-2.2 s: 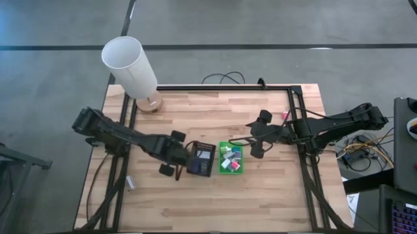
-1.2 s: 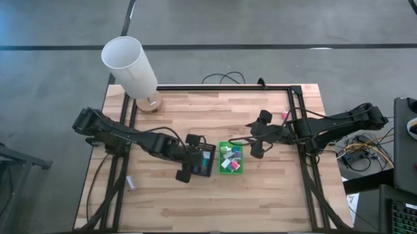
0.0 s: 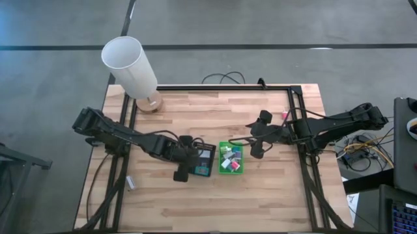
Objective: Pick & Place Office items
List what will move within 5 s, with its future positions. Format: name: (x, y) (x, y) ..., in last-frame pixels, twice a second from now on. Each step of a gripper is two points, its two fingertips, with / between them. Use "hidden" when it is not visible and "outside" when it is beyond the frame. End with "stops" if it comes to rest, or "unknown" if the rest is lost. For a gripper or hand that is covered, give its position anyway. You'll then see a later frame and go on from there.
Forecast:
robot's left gripper: (194, 155)/(193, 166) (169, 178)/(172, 187) (139, 179)/(139, 191) (131, 175)/(125, 186) (137, 177)/(131, 187) (135, 178)/(129, 187) (136, 178)/(129, 188) (129, 179)/(128, 181) (134, 177)/(134, 179) (158, 168)/(158, 170) (181, 147)/(180, 149)

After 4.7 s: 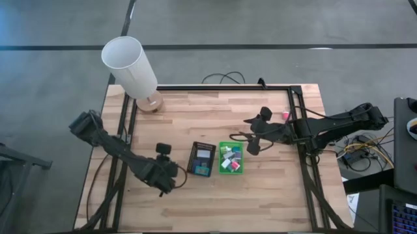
white and grey box: hidden hidden (196, 155) (200, 154) (202, 148) (202, 150) (202, 151) stops
robot's left gripper: (169, 160)/(169, 162) (183, 144)/(183, 146) (196, 152)/(196, 154) (199, 152)/(200, 154) (203, 148)/(204, 150) (202, 150)/(203, 151) (202, 151)/(203, 153) (202, 150)/(204, 157) stops
robot's right gripper: (239, 132)/(243, 122) (243, 133)/(248, 124) (248, 132)/(254, 124) (248, 133)/(254, 124) (248, 132)/(254, 124) (248, 132)/(254, 124) (247, 132)/(253, 124) (247, 132)/(253, 124) (260, 133)/(265, 124) (282, 147)/(287, 139) (291, 151)/(293, 142)

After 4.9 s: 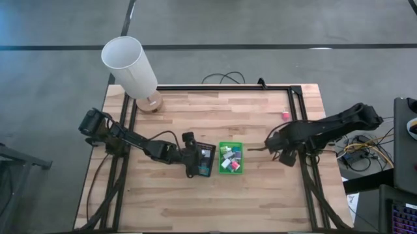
robot's right gripper: (290, 152)/(293, 143) (290, 149)/(291, 140) (286, 150)/(286, 141) (283, 156)/(287, 148) (280, 159)/(284, 154) (281, 143)/(283, 140) (281, 126)/(285, 121) (275, 113)/(281, 107) (271, 105)/(280, 101) (281, 112)/(290, 109) (282, 115)/(291, 112)

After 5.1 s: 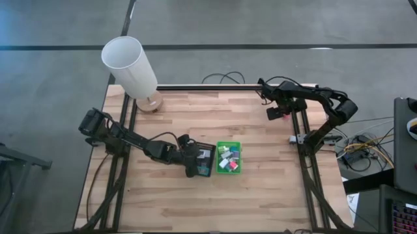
pink eraser: (285, 115) (285, 115) (285, 115) (285, 115) (284, 116) hidden hidden hidden (242, 131) (239, 141) (236, 150)
robot's right gripper: (283, 117)/(293, 114) (282, 117)/(291, 114) (280, 117)/(290, 115) (280, 118)/(289, 115) (280, 118)/(287, 116) (281, 119)/(286, 117) (278, 119)/(283, 117) (264, 119)/(268, 117) (241, 127)/(245, 123) (236, 142)/(239, 138) (233, 157)/(235, 153)

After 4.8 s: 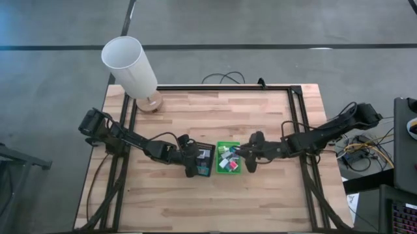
pink eraser: (236, 150) hidden hidden hidden (231, 166) (231, 167) (232, 168) (235, 167) (243, 166) stops
green basket: (229, 158) (229, 158) (230, 158) (231, 159) (231, 159) (231, 159) (231, 159) (233, 158) (237, 158) stops
robot's left gripper: (198, 151)/(200, 158) (203, 153)/(204, 162) (195, 156)/(196, 165) (191, 155)/(191, 164) stops
robot's right gripper: (236, 152)/(237, 148) (223, 162)/(224, 157) (224, 162)/(226, 158) (226, 169)/(229, 159) (222, 170)/(226, 157) (228, 167)/(232, 154) (258, 159)/(260, 145) (282, 158)/(286, 145) (278, 155)/(282, 142) (249, 141)/(259, 131) (254, 147)/(267, 143)

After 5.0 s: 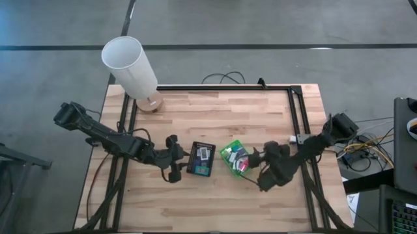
pink eraser: (242, 164) (241, 162) (239, 159) stops
green basket: (237, 158) (235, 155) (234, 152) (231, 149) stops
pale green eraser: (227, 152) hidden hidden (298, 180) (300, 184) stops
robot's left gripper: (190, 155)/(191, 164) (190, 153)/(191, 162) (190, 154)/(191, 162) (190, 154)/(191, 162) (190, 154)/(191, 162) (190, 154)/(191, 162) (190, 154)/(191, 162) (190, 154)/(192, 162) (193, 147)/(196, 155) (196, 150)/(198, 158) (194, 152)/(196, 160)
robot's right gripper: (254, 147)/(267, 143) (264, 150)/(278, 150) (263, 152)/(276, 152) (263, 150)/(278, 148) (264, 162)/(278, 158) (265, 181)/(274, 169) (279, 187)/(284, 172) (280, 186)/(284, 172) (279, 184)/(281, 169) (281, 183)/(283, 168) (294, 190)/(297, 175)

